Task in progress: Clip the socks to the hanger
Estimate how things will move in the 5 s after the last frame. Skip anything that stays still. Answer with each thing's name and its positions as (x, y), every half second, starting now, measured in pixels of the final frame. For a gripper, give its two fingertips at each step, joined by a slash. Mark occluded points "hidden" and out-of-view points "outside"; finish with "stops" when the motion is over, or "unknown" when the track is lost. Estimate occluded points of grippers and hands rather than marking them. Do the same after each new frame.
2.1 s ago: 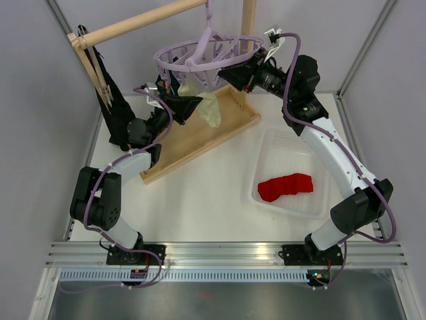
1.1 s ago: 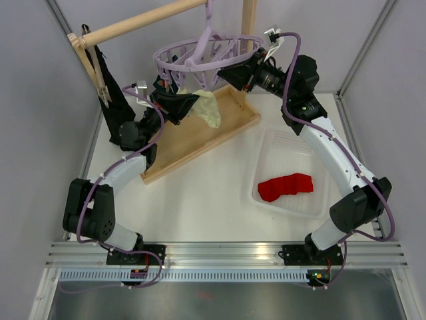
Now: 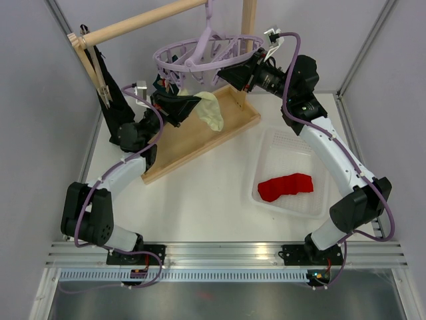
pale yellow sock: (210, 111) (208, 105) (207, 101) (207, 99) (207, 98) (210, 98) (211, 97) (211, 95) (212, 95) (241, 101) (228, 108)
robot's left gripper: (199, 96)/(199, 96) (198, 89)/(198, 89) (196, 85)/(196, 85) (197, 82)/(197, 82) (197, 82)/(197, 82) (202, 83)/(202, 83) (205, 82)/(205, 82) (206, 82)/(206, 82) (205, 81)/(205, 83) (199, 83)/(202, 88) (201, 100)/(206, 105)
robot's right gripper: (220, 72)/(222, 70) (220, 72)/(222, 70) (220, 72)/(222, 70) (220, 73)/(222, 71) (219, 73)/(222, 71) (219, 73)/(221, 71) (219, 73)/(221, 71) (219, 73)/(221, 71) (220, 73)/(224, 70) (227, 78)/(234, 74) (253, 75)/(267, 74)

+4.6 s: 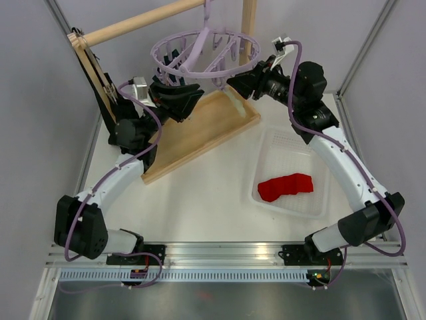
pale yellow sock: (235, 103) (227, 109) (220, 113) (215, 112) (213, 111) (217, 111) (213, 113) (214, 112) stops
red sock: (285, 186) (285, 186) (285, 186) (285, 186) (285, 186) (284, 176) (283, 159) (283, 165) stops
red sock: (286, 187) (286, 187) (286, 187) (286, 187) (286, 187) (284, 177) (285, 161) (289, 167) stops
robot's left gripper: (199, 84)/(202, 89) (204, 105)/(208, 109) (204, 134)/(208, 137) (202, 146)/(206, 148) (202, 147)/(206, 150) (208, 149)/(212, 152) (220, 152)/(223, 154) stops
robot's right gripper: (229, 80)/(236, 76) (256, 73)/(272, 74) (279, 110)/(298, 115) (297, 165)/(315, 177) (302, 180)/(312, 190) (300, 165)/(300, 165) (299, 152)/(301, 154) (296, 151)/(307, 157) (299, 164)/(308, 171) stops

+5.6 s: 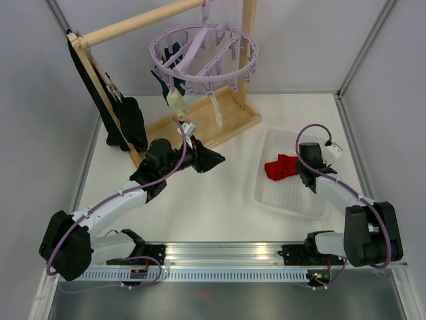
pale yellow sock: (217, 113) (215, 112) (216, 112) (212, 106) (209, 93) (206, 91) (203, 95) (202, 98) stops
red sock: (283, 165) (283, 165) (284, 162) (286, 146) (279, 126) (269, 127) (266, 129) (264, 130) (262, 133) (251, 136) (239, 138)
robot's left gripper: (221, 155)/(224, 157) (222, 154)/(226, 157) (225, 146)/(228, 149) (240, 135)/(244, 139) (260, 109)/(262, 114) (258, 98)/(260, 103) (256, 104)/(257, 109) (258, 109)/(259, 114) (260, 113)/(260, 117) (256, 120)/(256, 120) (241, 119)/(241, 119)
robot's right gripper: (301, 164)/(309, 171) (302, 165)/(307, 169) (307, 159)/(307, 159) (304, 128)/(304, 128) (288, 109)/(288, 109) (279, 108)/(279, 108) (277, 109)/(277, 109) (274, 113)/(274, 113) (271, 115)/(271, 115) (271, 114)/(271, 114) (265, 108)/(272, 108)

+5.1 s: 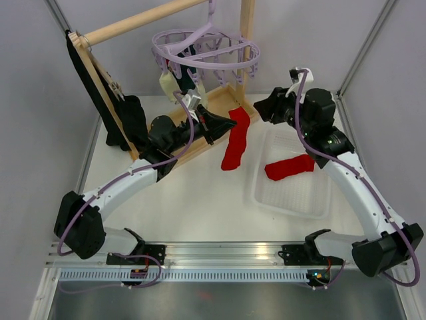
red sock: (236, 139) (227, 141) (220, 143) (220, 144) (219, 145) (219, 145) (219, 145) (219, 145) (223, 143) (225, 125) (228, 116)
robot's left gripper: (236, 121)/(236, 121) (225, 131)/(225, 131) (222, 133)/(222, 133) (220, 132)/(220, 132) (220, 132)/(220, 132) (220, 132)/(220, 132) (220, 132)/(220, 132) (220, 132)/(220, 132) (223, 131)/(223, 131) (227, 114)/(227, 114) (230, 101)/(230, 101)
robot's right gripper: (255, 104)/(264, 102) (244, 84)/(255, 82) (231, 72)/(246, 70) (231, 72)/(251, 69) (229, 73)/(249, 70) (227, 75)/(246, 72) (231, 71)/(247, 69) (234, 71)/(243, 69) (233, 73)/(240, 72) stops

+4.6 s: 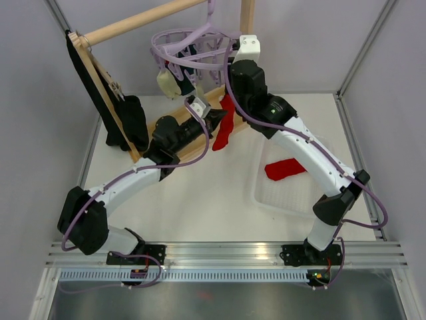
robot's left gripper: (227, 110)/(227, 110) (231, 100)/(231, 100) stops

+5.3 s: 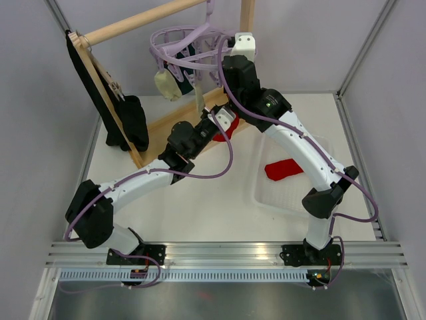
robot's left gripper: (231, 101)/(231, 101) (229, 98)/(229, 98) (228, 95)/(228, 95) (227, 99)/(227, 99) (229, 99)/(229, 99) (227, 96)/(227, 96) (226, 97)/(226, 97) (227, 96)/(227, 96) (227, 95)/(227, 95) (223, 94)/(229, 97) (201, 108)/(211, 111)
robot's right gripper: (233, 74)/(239, 74) (233, 74)/(240, 74) (234, 74)/(240, 74) (234, 74)/(241, 74) (235, 74)/(241, 74) (235, 74)/(241, 74) (235, 74)/(241, 74) (235, 74)/(241, 74) (235, 74)/(241, 74) (227, 78)/(246, 77) (249, 98)/(270, 99)

